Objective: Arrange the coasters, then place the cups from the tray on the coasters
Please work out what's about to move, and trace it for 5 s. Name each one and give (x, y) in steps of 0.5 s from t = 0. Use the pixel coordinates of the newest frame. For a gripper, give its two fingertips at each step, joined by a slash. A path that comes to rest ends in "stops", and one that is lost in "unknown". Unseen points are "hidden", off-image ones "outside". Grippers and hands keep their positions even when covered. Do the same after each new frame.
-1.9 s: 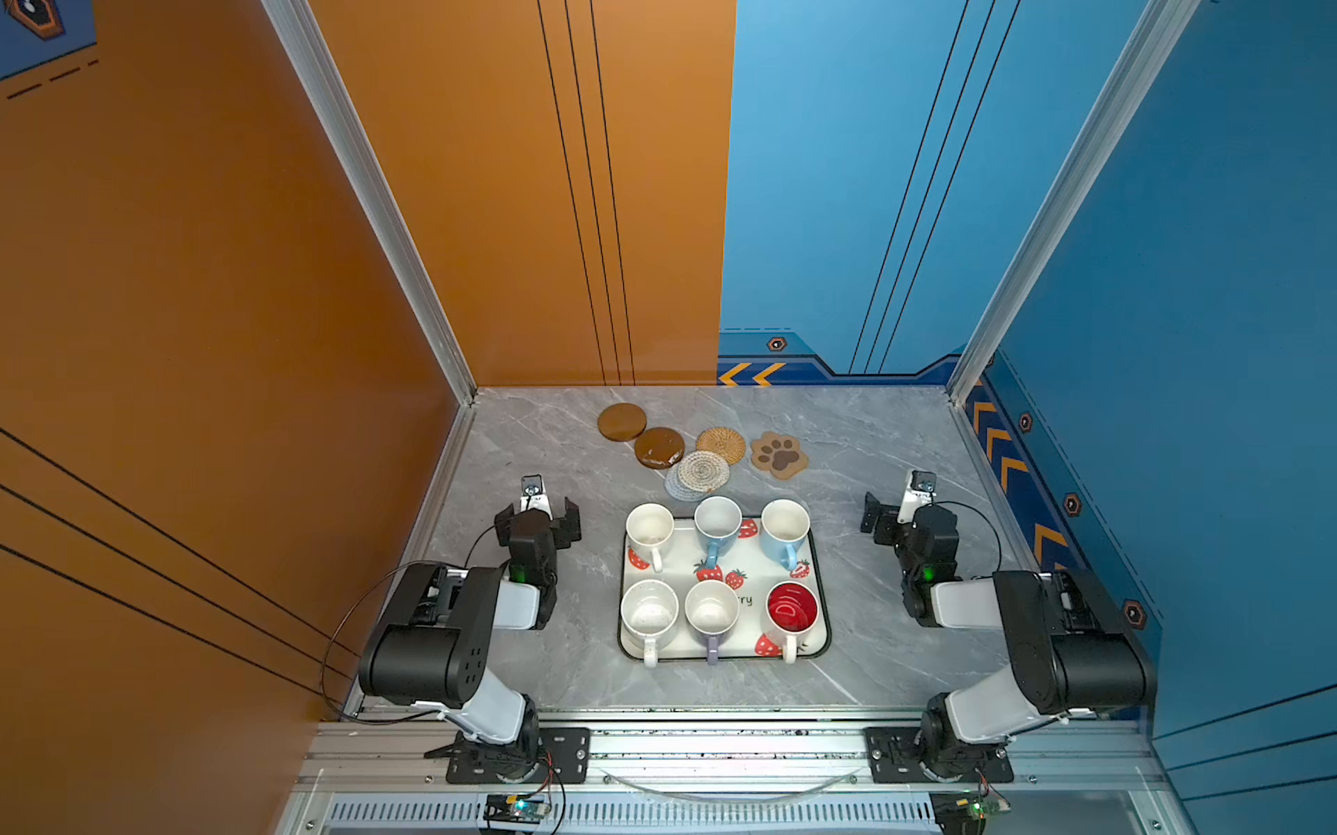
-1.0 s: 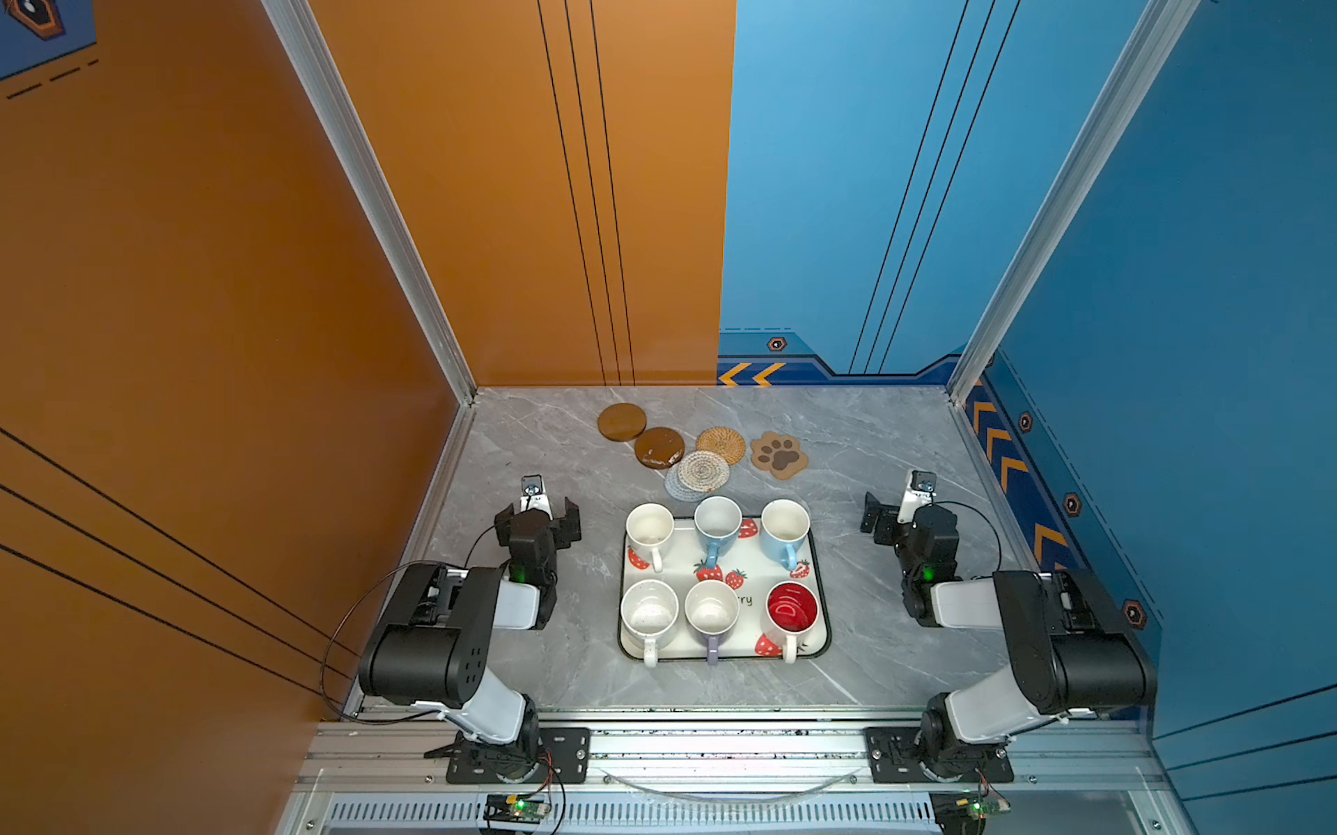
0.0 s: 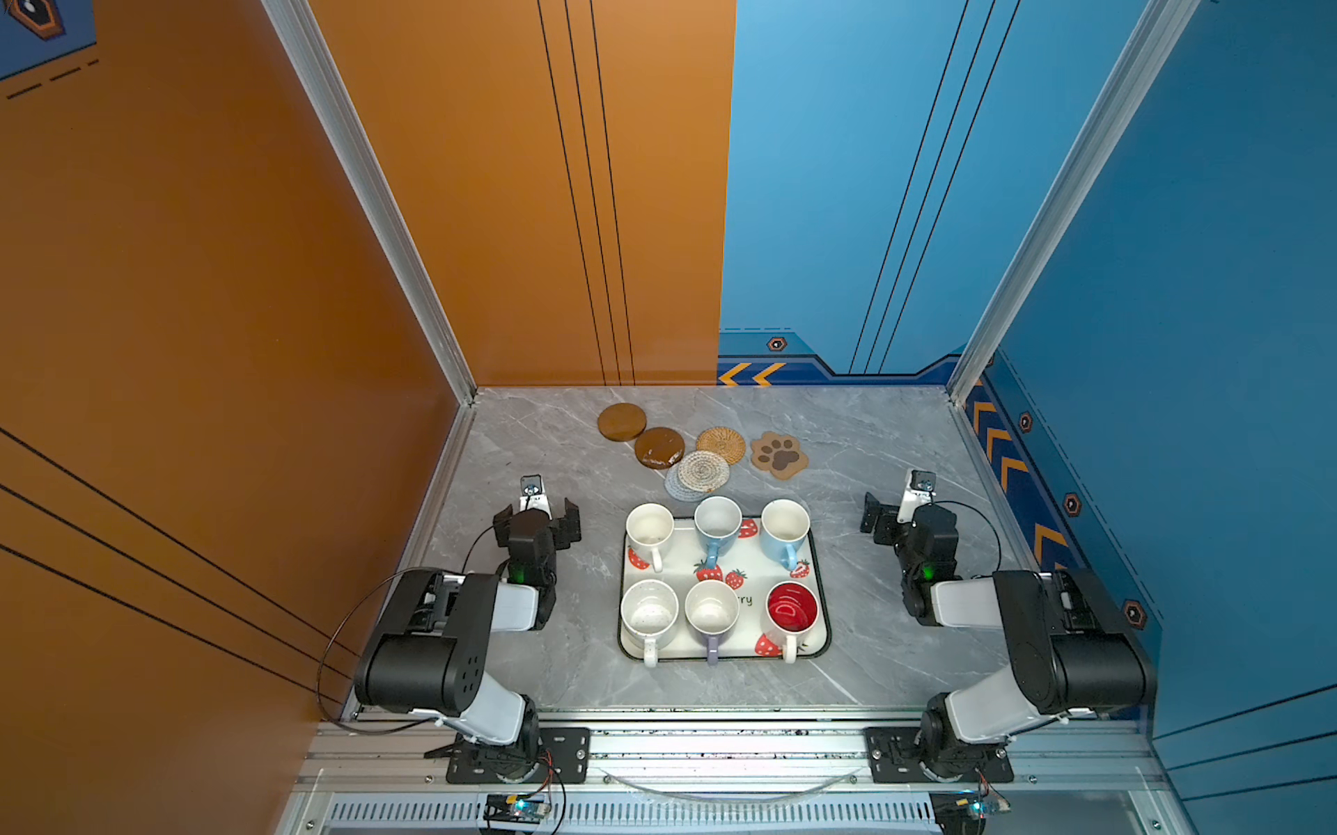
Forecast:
paw-shaped cork coaster: (779, 453) (779, 453) (779, 453) (779, 453) (779, 453) (779, 453) (779, 453) (787, 453) (803, 452) (818, 450) (823, 449)
left gripper: (504, 507)/(570, 499) (499, 455)/(566, 449) (597, 433)/(631, 438) (659, 426)/(674, 438) (680, 435)/(692, 449) (691, 440)/(701, 455) stops
right gripper: (869, 495)/(932, 503) (869, 451)/(932, 459) (800, 445)/(830, 455) (758, 445)/(770, 455) (749, 451)/(760, 460) (746, 453)/(756, 461) (747, 454)/(756, 463) (757, 454)/(765, 462) (772, 451)/(781, 459) (788, 446)/(797, 455) (792, 439)/(800, 447)

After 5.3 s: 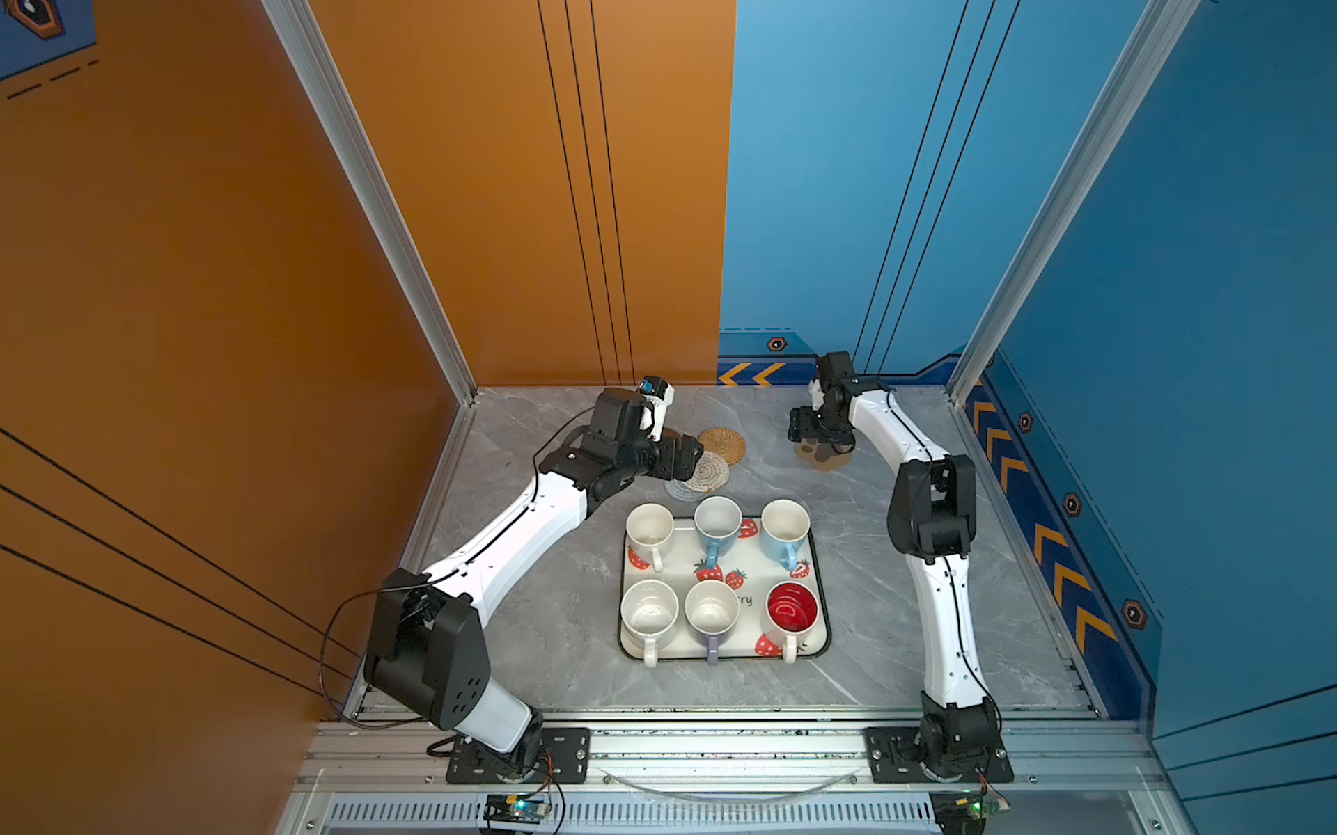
tan woven coaster: (721, 445) (721, 445) (725, 445) (728, 445) (736, 445) (760, 446) (779, 447) stops
right gripper: (790, 434)/(798, 443) (737, 409)/(746, 417) (739, 420)/(747, 428) (740, 430)/(747, 438) (746, 438)/(752, 446) (768, 434)/(774, 443) (785, 432)/(791, 440) (786, 422)/(792, 430) (750, 410)/(754, 417) (716, 432)/(720, 438) (713, 447)/(717, 454)

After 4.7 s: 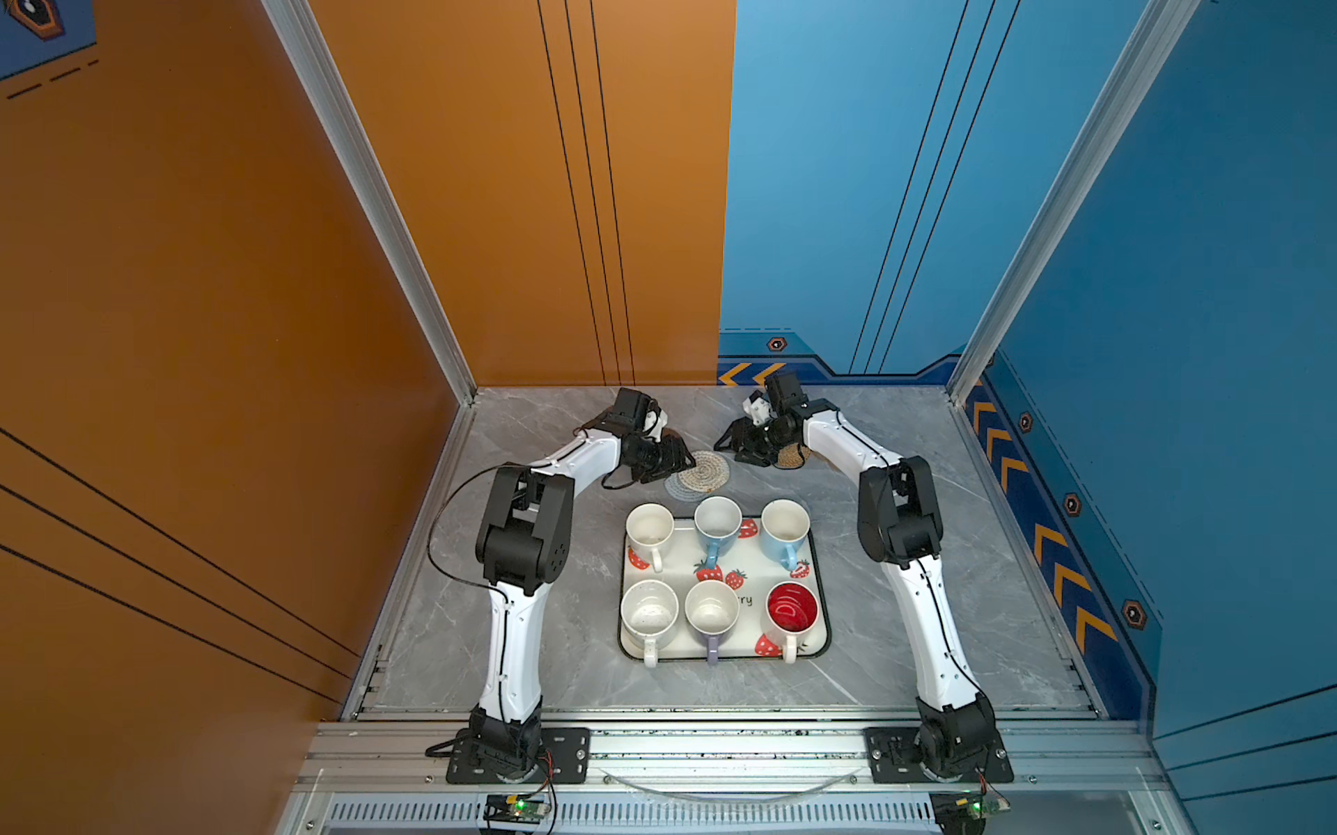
cream woven coaster: (704, 470) (705, 470) (710, 466) (718, 460) (732, 452) stops
left gripper: (691, 455)/(694, 463) (694, 457)/(697, 465) (700, 451)/(702, 458) (707, 440)/(709, 446) (723, 430)/(724, 436) (732, 422)/(732, 428) (723, 415)/(723, 422) (709, 410)/(709, 416) (696, 445)/(691, 453) (697, 456)/(691, 463) (697, 459)/(691, 466)
right gripper: (714, 445)/(719, 451) (711, 449)/(716, 455) (717, 452)/(721, 458) (728, 453)/(732, 459) (743, 448)/(747, 454) (754, 436)/(758, 443) (755, 424)/(759, 430) (758, 425)/(762, 431) (760, 434)/(765, 440) (763, 445)/(767, 452) (765, 455)/(769, 461)

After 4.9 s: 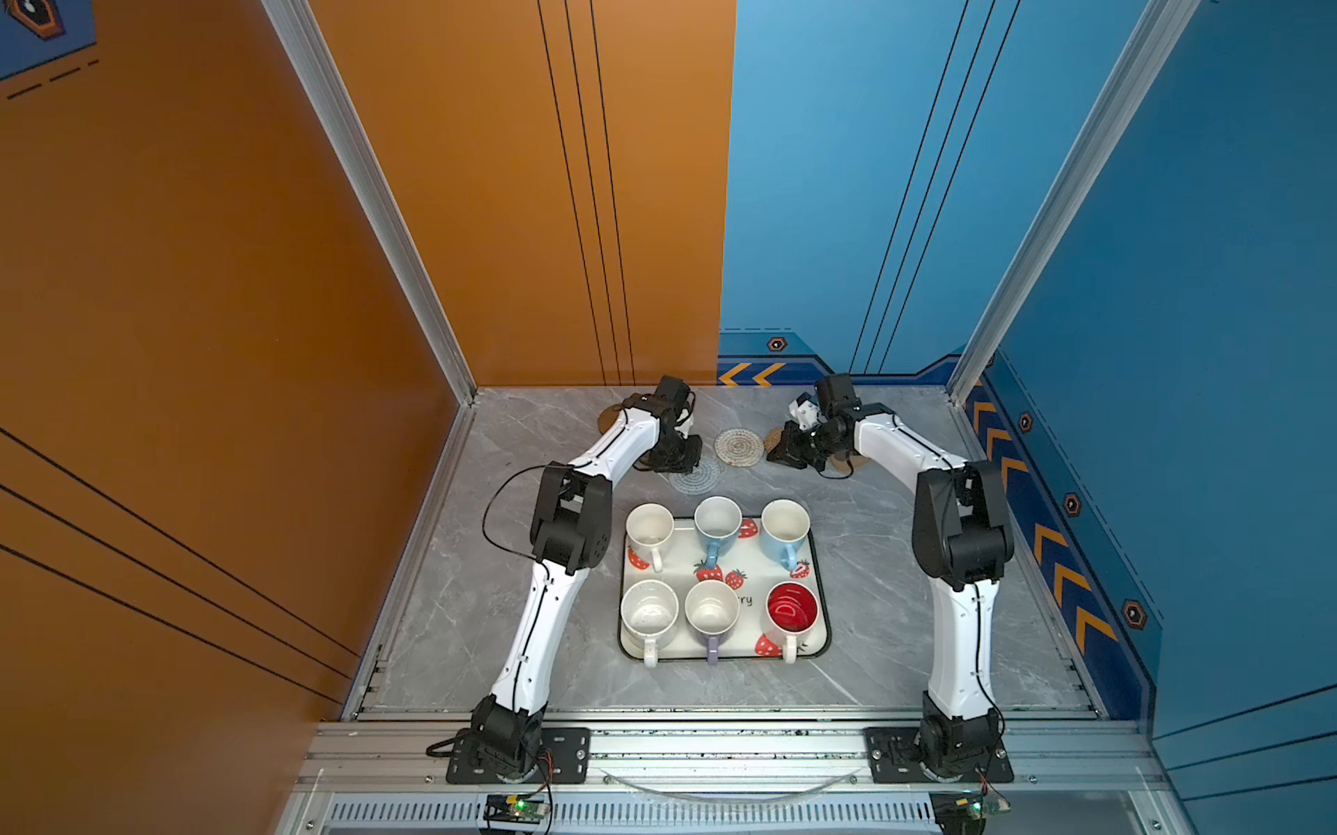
left gripper: (698, 461)/(691, 468) (696, 449)/(690, 457) (696, 440)/(689, 448) (694, 437)/(688, 445) (683, 414)/(676, 421) (657, 395)/(652, 403) (643, 386)/(639, 394) (638, 386)/(634, 394) (632, 388)/(628, 397) (625, 395)/(620, 403) (618, 403)/(612, 411)

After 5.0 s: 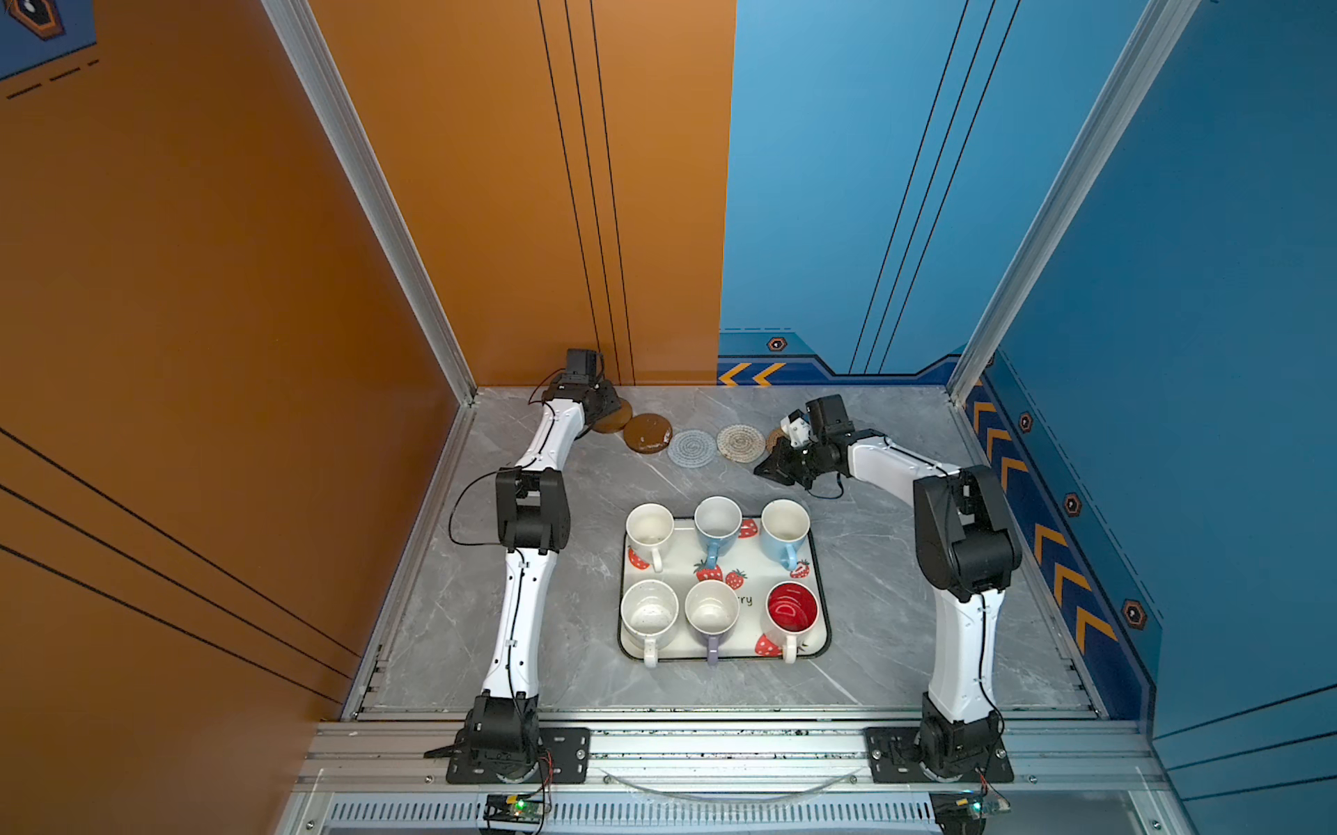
matte brown wooden coaster: (608, 415) (608, 415) (608, 415) (608, 415) (608, 415) (614, 412) (633, 411) (664, 413) (687, 418) (699, 422) (704, 424)
left gripper: (618, 403)/(612, 411) (610, 399)/(604, 407) (593, 397)/(587, 405) (600, 395)/(595, 403) (604, 383)/(601, 391) (612, 376)/(609, 385) (629, 381)/(627, 388) (656, 387)/(654, 393) (681, 392)/(679, 398) (680, 384)/(678, 390) (682, 398)/(679, 405)
right gripper: (754, 470)/(758, 476) (729, 403)/(733, 409) (696, 403)/(700, 409) (696, 397)/(700, 403) (694, 408)/(698, 415) (694, 403)/(698, 410) (694, 401)/(698, 407) (694, 401)/(698, 407) (697, 407)/(701, 414) (710, 404)/(714, 411) (728, 412)/(732, 418)

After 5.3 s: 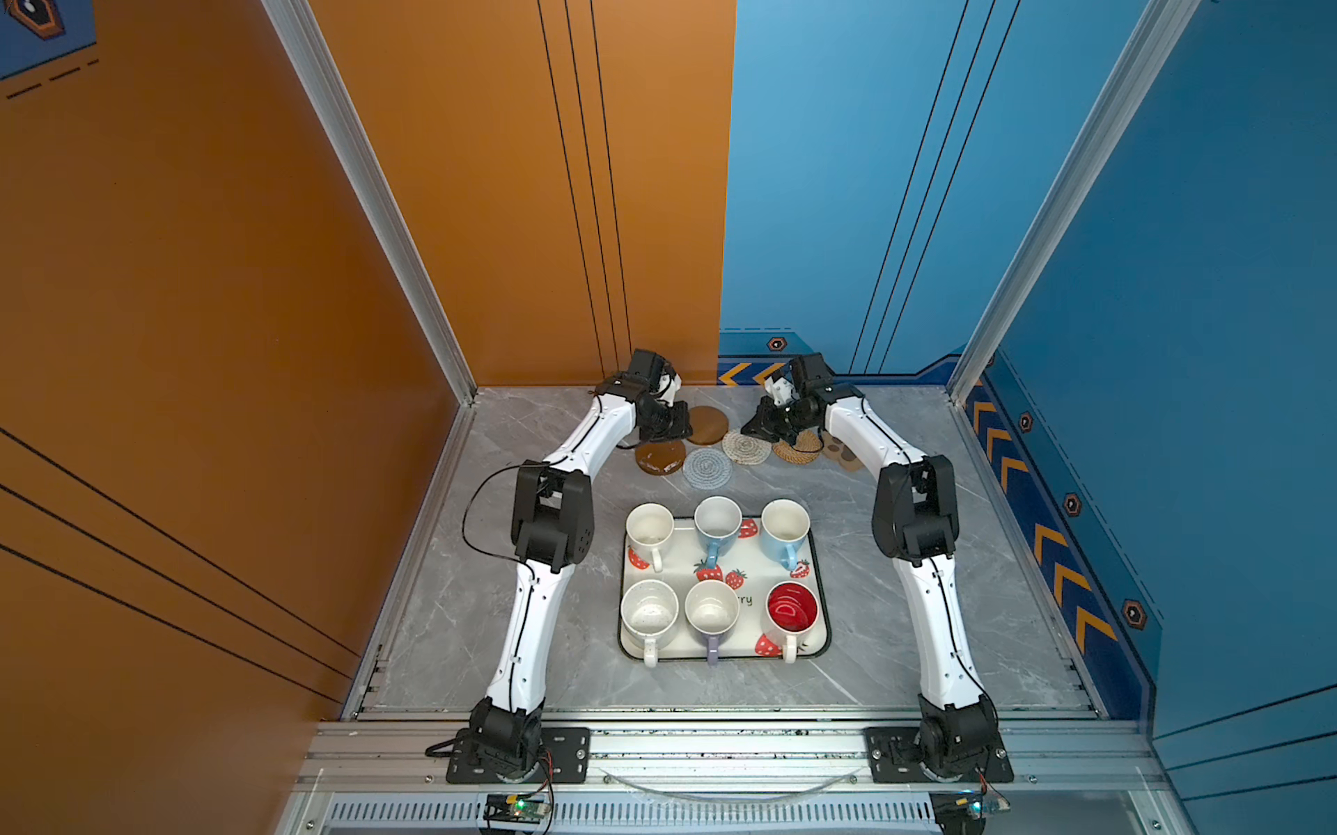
cream woven coaster: (746, 445) (746, 445) (746, 445) (747, 445) (750, 445) (761, 445) (773, 447) stops
grey-blue woven coaster: (706, 468) (706, 468) (706, 468) (706, 468) (706, 468) (706, 468) (706, 468) (706, 468) (703, 468) (692, 463) (668, 452)
glossy dark brown coaster: (660, 453) (660, 453) (660, 453) (653, 450) (640, 445) (628, 440) stops
left gripper: (689, 428)/(685, 436) (689, 451)/(683, 459) (690, 455)/(684, 464) (682, 454)/(676, 463) (669, 449)/(663, 457) (660, 444)/(654, 452) (664, 438)/(657, 446) (681, 430)/(674, 438) (700, 450)/(693, 458) (703, 456)/(694, 465) (678, 443)/(670, 452)
right gripper: (742, 428)/(746, 434) (742, 434)/(748, 440) (738, 444)/(745, 450) (744, 444)/(751, 450) (755, 443)/(762, 449) (767, 440)/(773, 446) (774, 434)/(780, 440) (761, 425)/(767, 431) (753, 419)/(758, 425) stops

